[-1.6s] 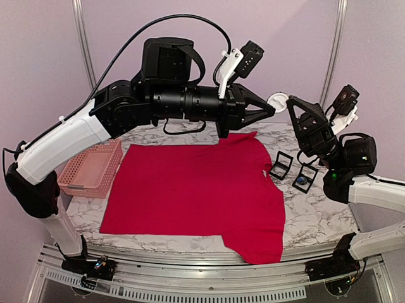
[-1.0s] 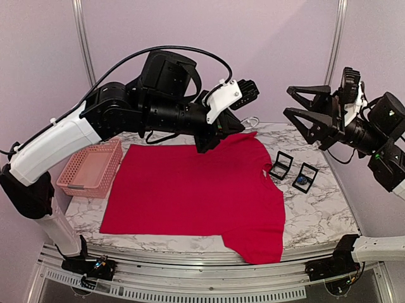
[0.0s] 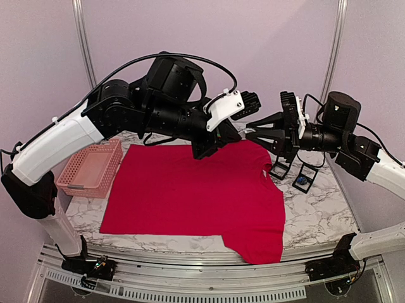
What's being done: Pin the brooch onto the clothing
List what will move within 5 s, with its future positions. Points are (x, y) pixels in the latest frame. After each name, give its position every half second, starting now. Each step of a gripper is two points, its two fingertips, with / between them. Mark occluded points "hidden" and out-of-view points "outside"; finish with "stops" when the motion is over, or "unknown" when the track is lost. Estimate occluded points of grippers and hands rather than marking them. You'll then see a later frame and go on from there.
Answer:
round green brooch with white back: (246, 132) (248, 132) (249, 131) (246, 132) (245, 132) (247, 136) (249, 140) hidden hidden (250, 150) (253, 149)
robot's left gripper: (239, 139)/(239, 139) (240, 138)/(241, 139) (243, 138)/(243, 139) (241, 138)/(241, 139) (238, 139)/(238, 140) (241, 140)/(241, 141) (241, 143)/(241, 144) (243, 151)/(243, 151) (244, 151)/(244, 152) (242, 149)/(243, 153) (225, 131)/(233, 165)
robot's right gripper: (246, 135)/(246, 127) (247, 137)/(247, 131) (249, 135)/(250, 130) (248, 135)/(248, 134) (243, 135)/(244, 131) (246, 143)/(248, 125) (257, 161)/(255, 136) (260, 147)/(260, 135) (257, 151)/(256, 145) (254, 149)/(254, 148) (256, 149)/(257, 148)

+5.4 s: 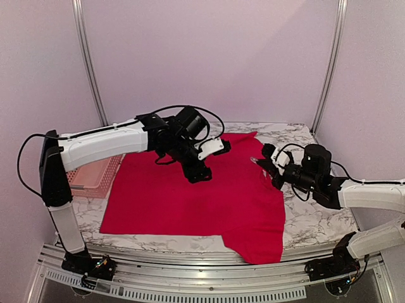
round green brooch with white back: (254, 160) (250, 175) hidden (244, 187) (241, 191) (238, 192) (235, 194) (234, 194) (232, 201) (233, 198) (233, 196)
robot's left gripper: (204, 162)/(210, 180) (181, 182)/(185, 195) (162, 183)/(165, 197) (217, 180)/(217, 193) (225, 193)/(225, 202) (227, 198)/(227, 198) stops
robot's right gripper: (257, 162)/(257, 162) (252, 177)/(252, 176) (247, 184)/(247, 183) (245, 188)/(245, 187) (243, 192)/(244, 191) (239, 195)/(239, 195) (236, 195)/(236, 195) (236, 196)/(236, 196) (235, 203)/(235, 202) (235, 200)/(235, 200) (236, 196)/(236, 196)

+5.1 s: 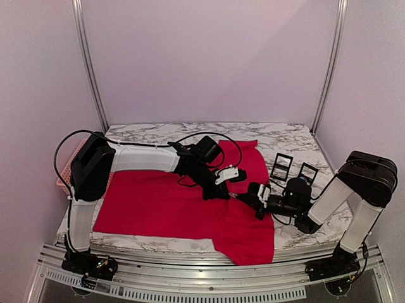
round green brooch with white back: (233, 195) (234, 198) (234, 206) (234, 201) (234, 199) (234, 203) (235, 201) (236, 196) (236, 196) (238, 194) (238, 193)
robot's left gripper: (228, 197)/(228, 197) (234, 190)/(234, 190) (239, 188)/(239, 188) (220, 173)/(222, 183) (221, 193)/(220, 207) (228, 192)/(228, 199) (227, 198)/(228, 204) (229, 198)/(229, 204) (228, 191)/(229, 200) (232, 195)/(232, 199) (233, 198)/(233, 198)
robot's right gripper: (236, 197)/(236, 197) (237, 199)/(237, 199) (237, 208)/(237, 208) (237, 203)/(237, 203) (238, 201)/(238, 200) (237, 205)/(237, 205) (238, 204)/(238, 203) (239, 197)/(239, 196) stops

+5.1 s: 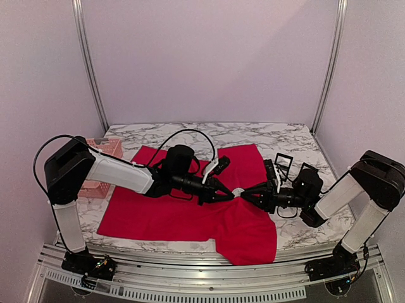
round green brooch with white back: (239, 193) (240, 189) (240, 187) (241, 188) (241, 189) (242, 189) (243, 190) (239, 197) (236, 213) (231, 219) (236, 208)
robot's left gripper: (233, 197)/(233, 197) (234, 193)/(235, 193) (235, 192)/(235, 192) (235, 192)/(235, 193) (236, 194)/(236, 194) (235, 193)/(235, 193) (236, 194)/(236, 194) (233, 197)/(233, 198) (229, 209)/(229, 210) (225, 201)/(216, 223) (157, 175)/(162, 190)
robot's right gripper: (241, 195)/(241, 193) (240, 200)/(241, 189) (236, 195)/(238, 187) (237, 192)/(237, 190) (238, 192)/(238, 192) (239, 191)/(239, 190) (241, 193)/(241, 192) (245, 193)/(246, 187) (248, 178)/(250, 173) (251, 173)/(256, 173) (245, 162)/(250, 162)

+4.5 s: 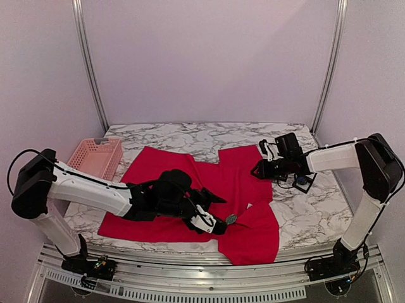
round green brooch with white back: (231, 219) (236, 208) (242, 200) stops
round blue brooch with white back: (302, 181) (302, 181) (302, 181) (302, 181) (302, 181) (302, 181) hidden hidden hidden (257, 159) (238, 168)
robot's left gripper: (225, 201)/(216, 223) (157, 175)/(162, 190) (154, 164)/(158, 179) (145, 166)/(153, 181) (141, 168)/(152, 184) (152, 174)/(163, 192) (153, 174)/(164, 193) (155, 174)/(165, 192) (159, 173)/(169, 191) (212, 150)/(213, 175) (234, 162)/(229, 182)
robot's right gripper: (251, 173)/(256, 173) (245, 162)/(250, 162) (248, 149)/(253, 149) (250, 151)/(256, 150) (282, 170)/(293, 170) (295, 176)/(307, 177) (297, 179)/(310, 182) (297, 179)/(306, 181) (292, 172)/(300, 174) (254, 158)/(256, 155) (239, 175)/(235, 169)

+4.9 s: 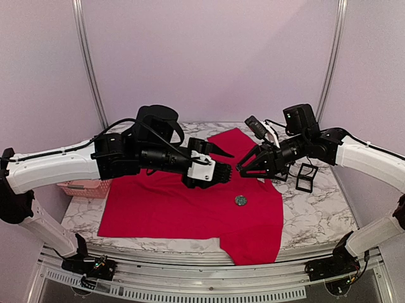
round blue brooch with white back: (239, 167) (235, 174) hidden (231, 167) (233, 165) (234, 162) (229, 165) (218, 173) (216, 162) (215, 117) (221, 72)
robot's left gripper: (233, 158)/(228, 179) (234, 176)/(233, 180) (232, 174)/(232, 174) (226, 165)/(227, 165) (228, 162)/(228, 162) (228, 158)/(228, 158) (216, 160)/(221, 180) (216, 163)/(220, 177) (217, 168)/(219, 173) (219, 155)/(219, 155) (217, 69)/(218, 69)
robot's right gripper: (241, 174)/(237, 169) (236, 182)/(231, 176) (236, 183)/(231, 173) (244, 174)/(241, 163) (237, 169)/(236, 166) (236, 168)/(236, 168) (234, 165)/(234, 165) (222, 178)/(222, 177) (220, 178)/(220, 177) (234, 166)/(237, 152) (256, 115)/(256, 100)

